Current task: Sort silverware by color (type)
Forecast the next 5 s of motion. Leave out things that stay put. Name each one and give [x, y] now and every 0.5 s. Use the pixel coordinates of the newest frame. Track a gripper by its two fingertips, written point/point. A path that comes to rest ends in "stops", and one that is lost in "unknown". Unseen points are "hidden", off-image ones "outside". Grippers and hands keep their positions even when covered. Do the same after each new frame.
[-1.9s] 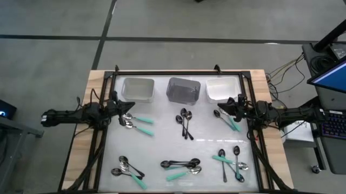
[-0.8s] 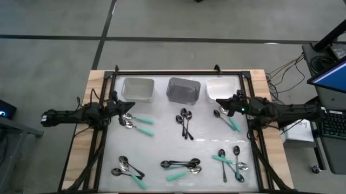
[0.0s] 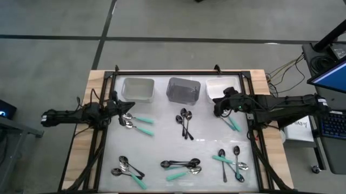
robot's right gripper: [212, 100]/[212, 100] [211, 106]/[211, 105] [202, 111]/[205, 110] [190, 118]/[192, 116] [187, 125]/[189, 122] [185, 128]/[187, 126] [183, 129]/[185, 126] [183, 128]/[185, 125] [184, 128]/[186, 125] stops

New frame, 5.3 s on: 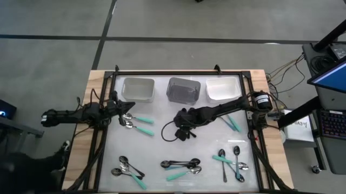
black spoon: [185, 127] [185, 127] [185, 127] [184, 127] [184, 127] [180, 117] [182, 99] [185, 88] [182, 93] stops
robot's right gripper: [180, 126]/[181, 125] [182, 125]/[183, 124] [185, 128]/[186, 125] [186, 130]/[187, 128] [187, 131]/[187, 130] [181, 121]/[181, 121] [181, 95]/[181, 95] [185, 88]/[186, 88] [185, 94]/[186, 93] [188, 115]/[189, 113] [219, 119]/[220, 117]

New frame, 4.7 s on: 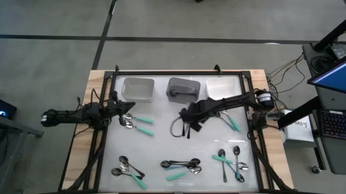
robot's left gripper: [135, 103]/[135, 103] [135, 103]/[135, 103] [135, 103]/[135, 103] [135, 103]/[135, 103] [135, 103]/[135, 103] [135, 103]/[135, 103] [135, 103]/[135, 103] [135, 103]/[135, 103] [135, 103]/[135, 103] [133, 100]/[133, 100] [128, 96]/[128, 96]
robot's right gripper: [204, 115]/[205, 113] [224, 119]/[226, 118] [224, 120]/[226, 119] [222, 120]/[225, 117] [222, 120]/[224, 118] [222, 119]/[222, 119] [215, 115]/[215, 114] [205, 112]/[205, 112] [203, 113]/[203, 113] [201, 114]/[201, 114] [200, 114]/[200, 114]

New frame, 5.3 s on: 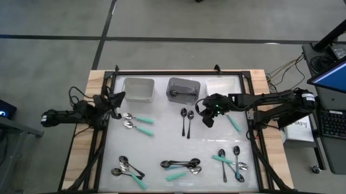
black spoon with teal handle: hidden [195, 112] [190, 104] [183, 94] [174, 92] [167, 93] [162, 94] [162, 94] [162, 94] [157, 93] [139, 86]
robot's left gripper: [126, 93]/[126, 93] [132, 96]/[132, 96] [140, 97]/[141, 99] [144, 98]/[145, 102] [153, 99]/[155, 103] [156, 97]/[158, 101] [163, 93]/[167, 97] [163, 93]/[164, 94] [163, 94]/[164, 94] [158, 91]/[158, 91] [140, 84]/[140, 84]
robot's right gripper: [200, 114]/[200, 114] [193, 110]/[193, 110] [188, 106]/[188, 106] [182, 88]/[182, 88] [168, 88]/[168, 88] [162, 88]/[162, 88] [161, 89]/[161, 89] [161, 89]/[161, 89] [161, 90]/[162, 89] [168, 92]/[171, 89] [181, 94]/[183, 92]

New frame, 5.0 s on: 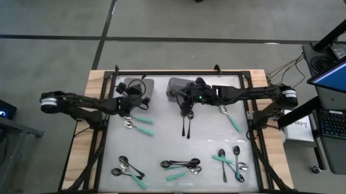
black spoon with teal handle: [139, 86] [134, 84] [138, 89] [141, 93] stops
robot's left gripper: [140, 84]/[140, 84] [133, 85]/[133, 85] [134, 86]/[135, 87] [143, 87]/[145, 90] [151, 118]/[151, 121] [147, 118]/[147, 121] [150, 120]/[150, 122] [152, 119]/[152, 123] [154, 118]/[154, 124] [152, 119]/[152, 124] [152, 121]/[152, 124]
robot's right gripper: [181, 94]/[183, 92] [181, 97]/[183, 94] [185, 98]/[186, 96] [195, 97]/[196, 95] [204, 103]/[205, 101] [205, 107]/[206, 104] stops

